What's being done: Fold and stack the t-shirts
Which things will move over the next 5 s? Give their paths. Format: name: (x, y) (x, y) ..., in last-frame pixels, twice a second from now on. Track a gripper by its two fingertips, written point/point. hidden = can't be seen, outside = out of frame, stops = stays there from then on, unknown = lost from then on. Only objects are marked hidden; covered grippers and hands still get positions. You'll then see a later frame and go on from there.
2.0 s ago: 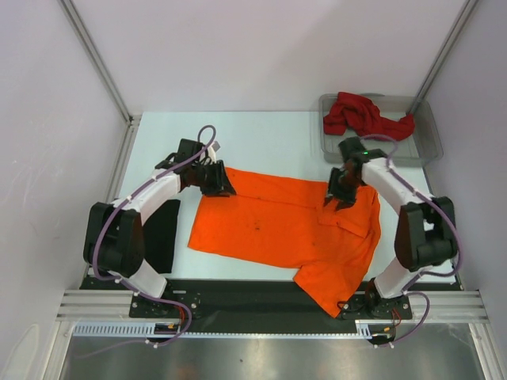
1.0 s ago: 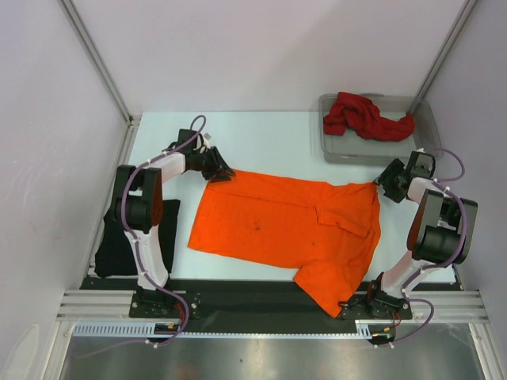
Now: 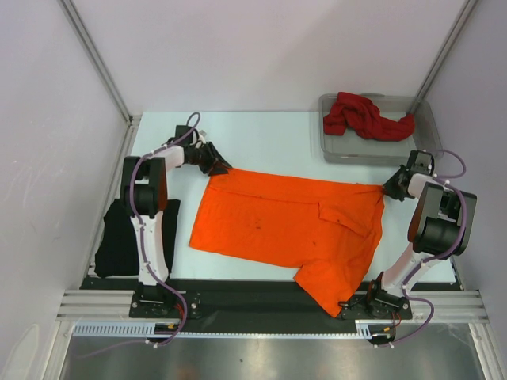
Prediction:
orange t-shirt: (293, 229) (293, 229) (293, 229) (293, 229) (293, 228) (290, 220) (286, 209) stops
robot's left gripper: (227, 172)/(231, 168) (206, 151)/(218, 146) (208, 166)/(219, 164) (214, 169)/(223, 168) (218, 168)/(218, 168) (215, 159)/(215, 159) (203, 147)/(214, 142) (220, 153)/(235, 149) (196, 214)/(207, 209) (178, 225)/(186, 219) (182, 221)/(186, 218)
robot's right gripper: (385, 191)/(386, 192) (386, 181)/(401, 192) (381, 182)/(395, 192) (378, 185)/(391, 195) (376, 188)/(387, 195) (378, 190)/(378, 190) (372, 174)/(384, 182) (370, 200)/(386, 212) (316, 254)/(333, 260) (321, 258)/(337, 266) (323, 256)/(339, 264)

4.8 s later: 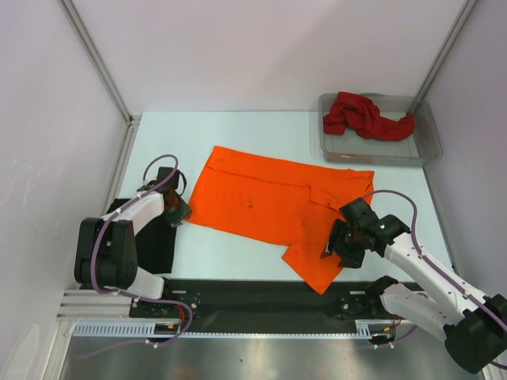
orange t-shirt: (286, 208) (286, 208) (286, 208) (286, 208) (286, 207) (286, 202) (286, 194) (286, 189) stops
robot's left gripper: (181, 222)/(187, 217) (185, 218)/(185, 218) (186, 217)/(186, 217) (187, 215)/(187, 215) (186, 215)/(186, 215) (186, 208)/(186, 208) (190, 186)/(190, 186) (198, 174)/(198, 174) (201, 172)/(201, 172) stops
robot's right gripper: (322, 256)/(338, 264) (333, 264)/(343, 272) (336, 269)/(342, 275) (336, 270)/(336, 270) (342, 270)/(342, 270) (350, 245)/(350, 245) (357, 220)/(357, 220) (358, 204)/(358, 204) (358, 197)/(358, 197) (357, 195)/(357, 195) (356, 190)/(356, 190)

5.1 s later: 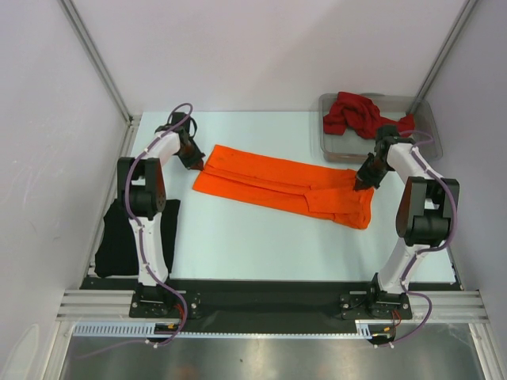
robot's left gripper: (202, 169)/(202, 169) (196, 171)/(206, 165) (200, 162)/(215, 156) (219, 183)/(231, 179) (214, 186)/(226, 182) (213, 186)/(224, 182) (209, 190)/(223, 185) (197, 194)/(211, 185) (197, 197)/(209, 188) (201, 189)/(201, 189) (196, 187)/(196, 187)
robot's right gripper: (356, 189)/(356, 189) (357, 188)/(361, 190) (322, 174)/(335, 178) (294, 192)/(301, 194) (295, 195)/(301, 197) (298, 184)/(304, 186) (314, 177)/(330, 182) (361, 225)/(373, 233) (356, 222)/(370, 231) (360, 224)/(367, 228) (368, 226)/(368, 226)

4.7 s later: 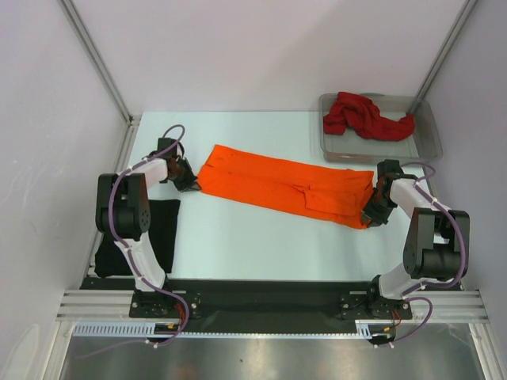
orange t-shirt: (286, 186) (285, 188) (285, 189) (284, 194) (285, 202) (282, 214) (278, 220) (269, 223) (258, 224) (249, 223) (248, 216)
robot's left gripper: (199, 188)/(199, 188) (196, 187)/(196, 187) (196, 193)/(196, 193) (200, 205)/(200, 205) (213, 234)/(213, 234) (208, 257)/(208, 257) (198, 272)/(208, 267) (201, 253)/(214, 247) (200, 237)/(215, 232) (202, 231)/(218, 227) (208, 221)/(223, 216)
robot's right gripper: (365, 224)/(368, 226) (365, 225)/(371, 228) (362, 213)/(374, 221) (361, 209)/(374, 219) (351, 195)/(366, 204) (317, 190)/(332, 196) (310, 189)/(324, 191) (294, 188)/(308, 190) (262, 187)/(276, 186) (238, 177)/(252, 175) (259, 157)/(279, 158)

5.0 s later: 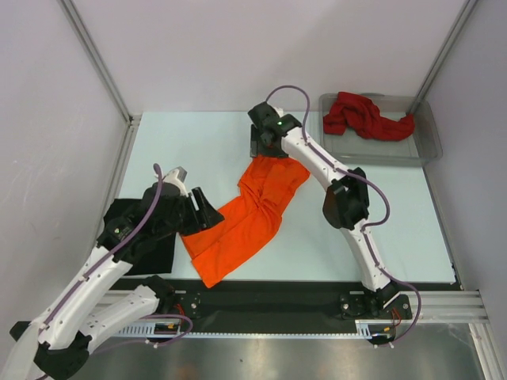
orange t-shirt: (248, 216) (248, 213) (247, 210) (250, 198) (253, 192) (257, 194) (263, 197) (266, 211) (266, 209) (266, 206) (267, 198)
robot's left gripper: (207, 222)/(222, 216) (212, 219)/(227, 214) (205, 212)/(221, 207) (212, 210)/(229, 206) (218, 217)/(239, 212) (218, 230)/(239, 227) (244, 245)/(263, 239) (269, 282)/(288, 278) (242, 225)/(263, 219) (225, 221)/(244, 212) (229, 233)/(247, 225)
robot's right gripper: (258, 157)/(277, 158) (267, 169)/(283, 170) (269, 170)/(285, 170) (275, 143)/(291, 141) (271, 115)/(293, 117) (277, 143)/(298, 147) (280, 136)/(301, 138) (278, 144)/(298, 145) (265, 161)/(283, 159) (260, 146)/(277, 144) (259, 126)/(280, 128)

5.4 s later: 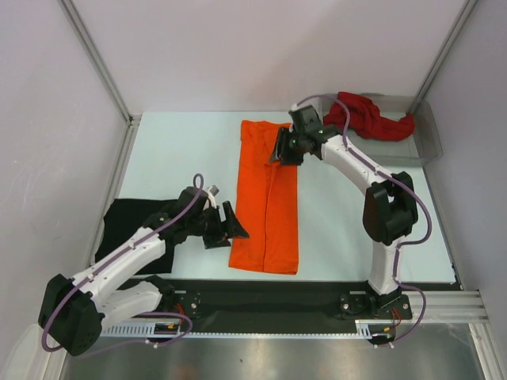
robot's left gripper: (231, 243)/(247, 235) (230, 239)/(247, 232) (227, 237)/(243, 230) (224, 239)/(240, 231) (222, 241)/(239, 232) (223, 248)/(236, 241) (227, 259)/(239, 252) (228, 262)/(238, 257) (229, 263)/(236, 258) (232, 263)/(233, 262) (236, 272)/(236, 272)
robot's right gripper: (271, 161)/(281, 163) (271, 171)/(281, 175) (269, 179)/(278, 184) (263, 169)/(271, 174) (258, 168)/(267, 174) (281, 164)/(300, 168) (299, 257)/(310, 260) (295, 262)/(303, 266) (291, 265)/(298, 270) (291, 266)/(294, 268) (301, 274)/(301, 274)

